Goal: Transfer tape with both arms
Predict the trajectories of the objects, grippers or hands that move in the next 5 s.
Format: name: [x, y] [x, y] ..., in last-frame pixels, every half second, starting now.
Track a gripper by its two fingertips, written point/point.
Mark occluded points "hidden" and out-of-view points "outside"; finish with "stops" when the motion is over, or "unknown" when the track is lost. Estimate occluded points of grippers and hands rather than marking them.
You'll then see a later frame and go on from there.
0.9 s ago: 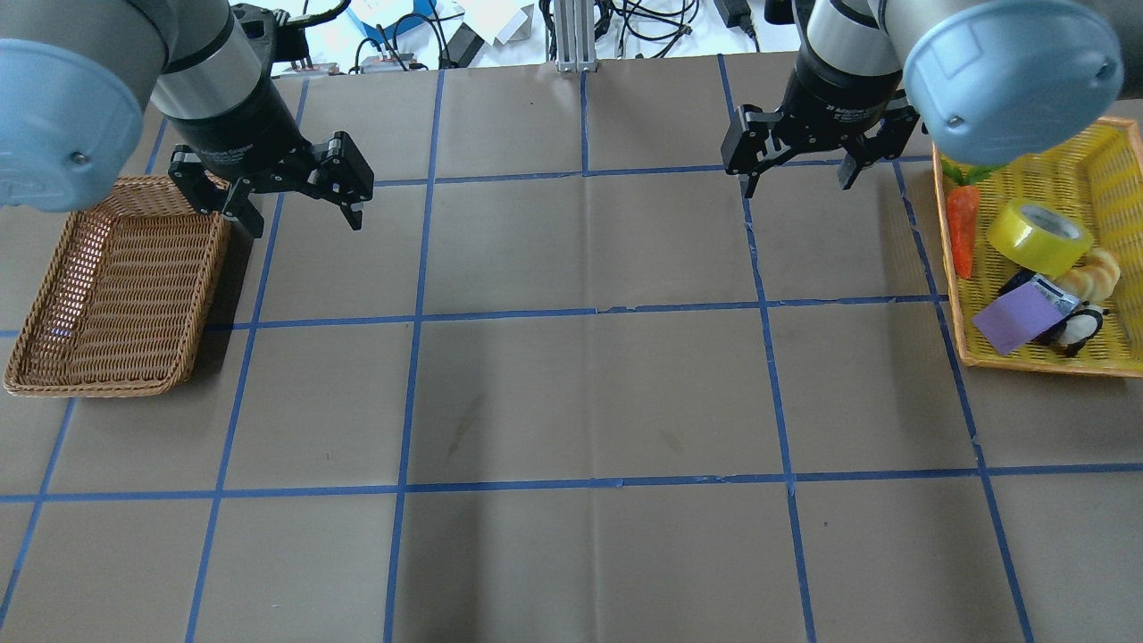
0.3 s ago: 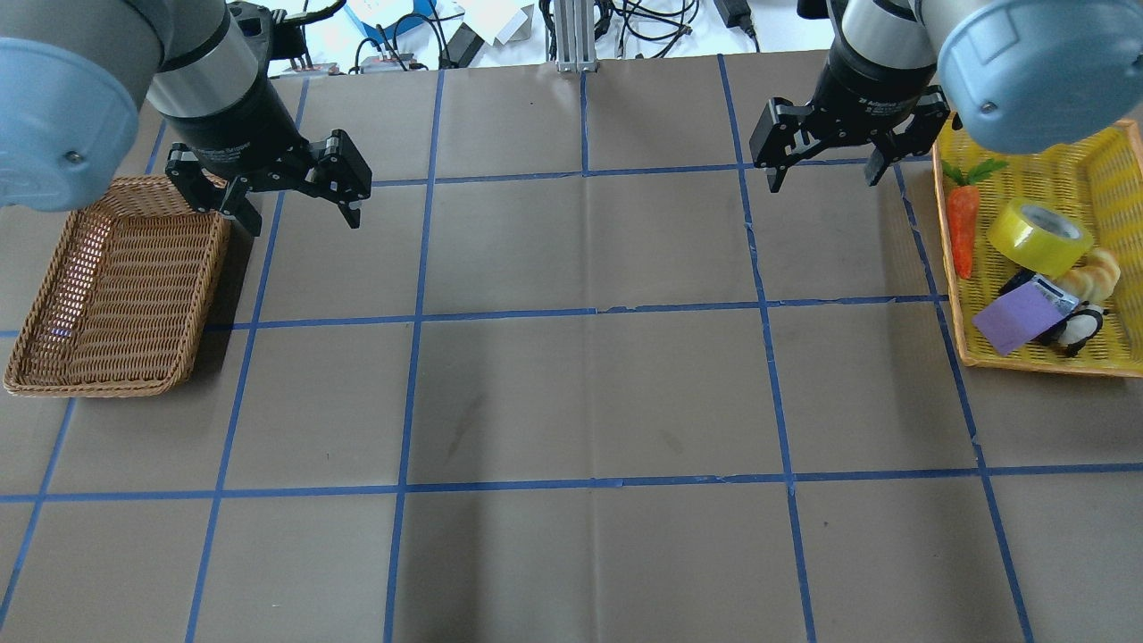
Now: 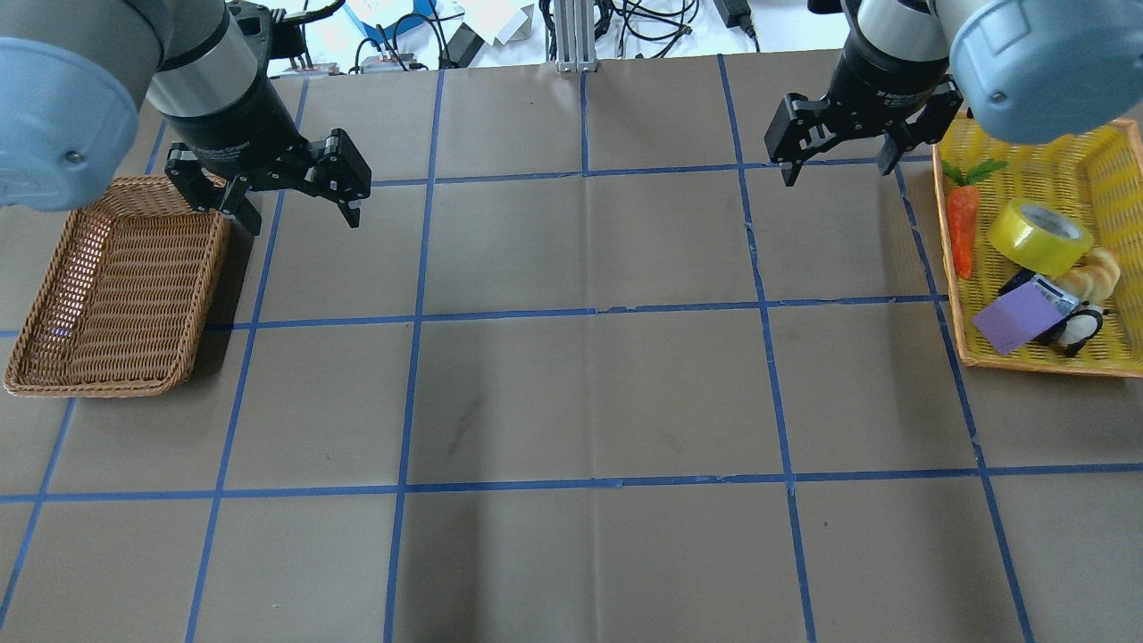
yellow tape roll: [1039, 238] [1039, 238] [1039, 238] [1039, 238] [1056, 244] [1054, 208] [856, 219] [670, 291] [606, 337] [553, 380] [545, 386]
robot's left gripper: [262, 227]/[352, 220] [262, 226]/[352, 219] [263, 225]/[353, 218] [264, 226]/[354, 219] [264, 226]/[354, 220] [263, 226]/[353, 219] [264, 226]/[354, 219] [264, 226]/[354, 219] [263, 226]/[353, 220] [292, 258]/[377, 248] [411, 339]/[481, 325]
robot's right gripper: [793, 178]/[881, 169] [910, 153]/[987, 141] [987, 182]/[1052, 177] [999, 217]/[1057, 214] [1013, 238]/[1040, 236] [1009, 203]/[1024, 201] [823, 201]/[839, 199] [623, 280]/[639, 282] [524, 329]/[553, 334] [596, 241]/[668, 248] [751, 174]/[833, 171]

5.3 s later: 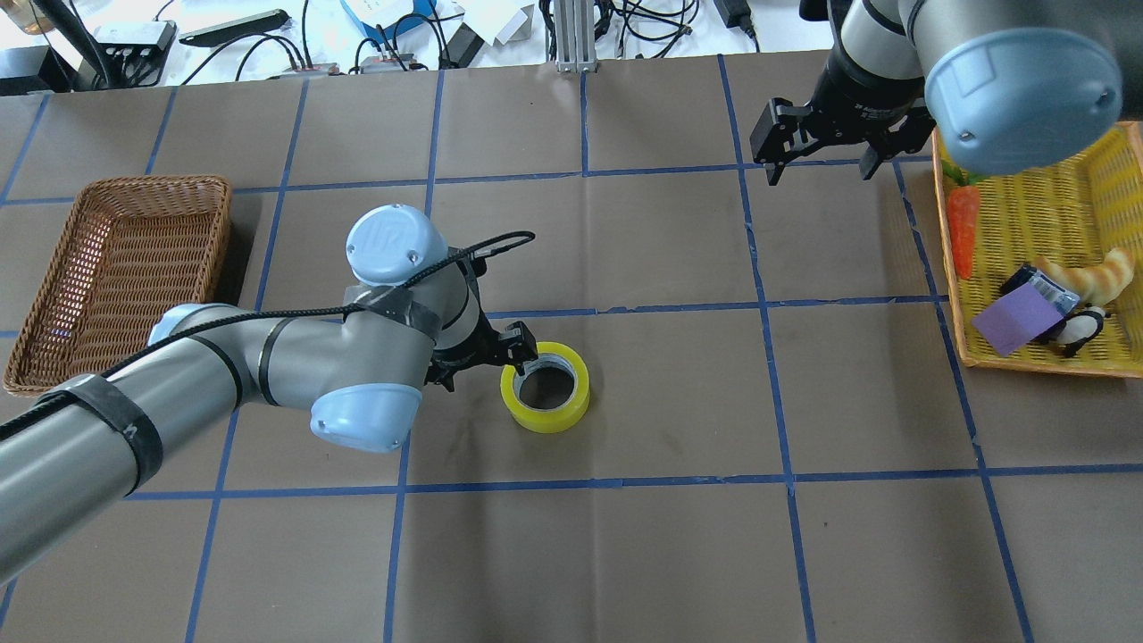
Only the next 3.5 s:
yellow tape roll: [545, 386] [522, 361] [499, 336] [412, 297] [204, 232] [128, 258] [134, 271] [134, 271]
robot's left gripper: [452, 381]/[516, 367] [467, 399]/[528, 388] [486, 381]/[503, 378] [386, 294]/[402, 292] [168, 220]/[182, 222] [86, 246]/[103, 252] [74, 232]/[121, 244] [176, 203]/[248, 205]

